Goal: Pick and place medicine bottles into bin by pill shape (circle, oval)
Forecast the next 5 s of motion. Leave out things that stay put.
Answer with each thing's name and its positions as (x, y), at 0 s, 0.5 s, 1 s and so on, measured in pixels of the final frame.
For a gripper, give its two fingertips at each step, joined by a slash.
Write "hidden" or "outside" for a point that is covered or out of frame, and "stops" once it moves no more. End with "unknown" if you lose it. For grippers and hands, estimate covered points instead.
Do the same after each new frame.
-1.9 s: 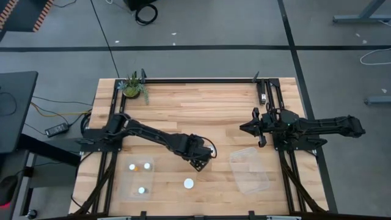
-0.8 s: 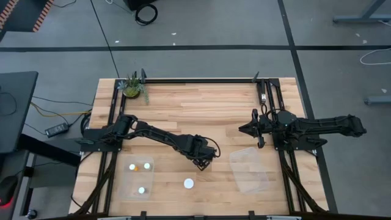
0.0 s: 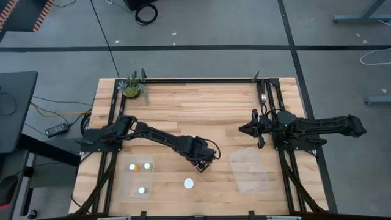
robot's left gripper: (193, 156)/(196, 159) (190, 169)/(192, 172) (180, 174)/(183, 177) (169, 190)/(172, 193) (159, 196)/(163, 199) (139, 194)/(143, 197) (127, 194)/(132, 196) (127, 187)/(131, 189) (134, 178)/(138, 180) (136, 175)/(140, 177) (140, 178)/(143, 180)

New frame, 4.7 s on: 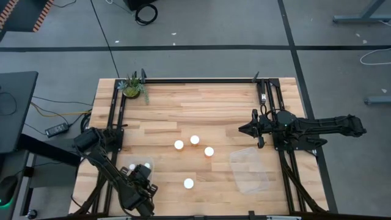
robot's left gripper: (138, 176)/(142, 178) (140, 178)/(144, 181) (140, 178)/(144, 180) (139, 177)/(145, 181) (139, 177)/(144, 180) (135, 179)/(141, 182) (134, 180)/(140, 183) (144, 181)/(148, 184) (170, 162)/(173, 165) (183, 132)/(185, 136) (197, 129)/(197, 132)

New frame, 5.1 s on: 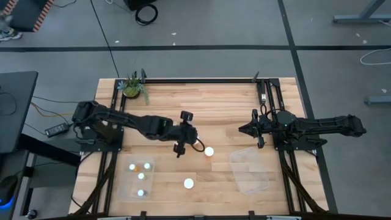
robot's left gripper: (195, 130)/(195, 133) (181, 134)/(181, 134) (172, 130)/(172, 130) (164, 121)/(164, 121) (162, 121)/(162, 121) (159, 121)/(159, 122) (155, 124)/(155, 124) (151, 134)/(151, 135) (152, 139)/(152, 140) stops
robot's right gripper: (239, 130)/(238, 129) (238, 131)/(238, 129) (238, 129)/(238, 127) (241, 121)/(241, 119) (235, 122)/(235, 120) (216, 120)/(216, 118) (202, 129)/(202, 127) (197, 142)/(197, 140) (198, 144)/(199, 135) (200, 153)/(201, 143) (200, 156)/(201, 146)

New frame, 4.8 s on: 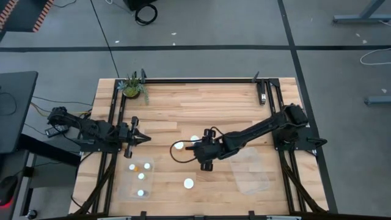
robot's right gripper: (199, 155)/(200, 145) (203, 156)/(204, 145) (205, 158)/(206, 148) (207, 159)/(208, 149) (210, 159)/(211, 150) (214, 160)/(215, 150) (219, 163)/(220, 153) (229, 164)/(231, 154) (242, 165)/(245, 156) (246, 166)/(249, 157) (245, 165)/(249, 155)

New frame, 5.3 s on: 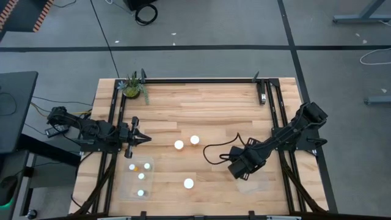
robot's right gripper: (243, 165)/(247, 155) (221, 166)/(223, 155) (205, 169)/(206, 157) (199, 183)/(198, 170) (190, 192)/(186, 179) (188, 194)/(182, 183) (188, 194)/(182, 184) (192, 188)/(186, 178) (191, 185)/(187, 176) (206, 181)/(203, 170) (231, 172)/(231, 161)

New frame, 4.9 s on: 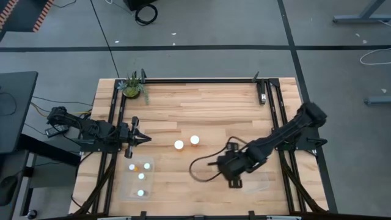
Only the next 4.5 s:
robot's right gripper: (225, 175)/(225, 164) (241, 167)/(243, 158) (238, 169)/(240, 160) (237, 169)/(240, 158) (218, 159)/(221, 147) (200, 151)/(201, 139) (195, 148)/(195, 137) (189, 146)/(189, 135) (193, 147)/(192, 137) (198, 150)/(197, 141)

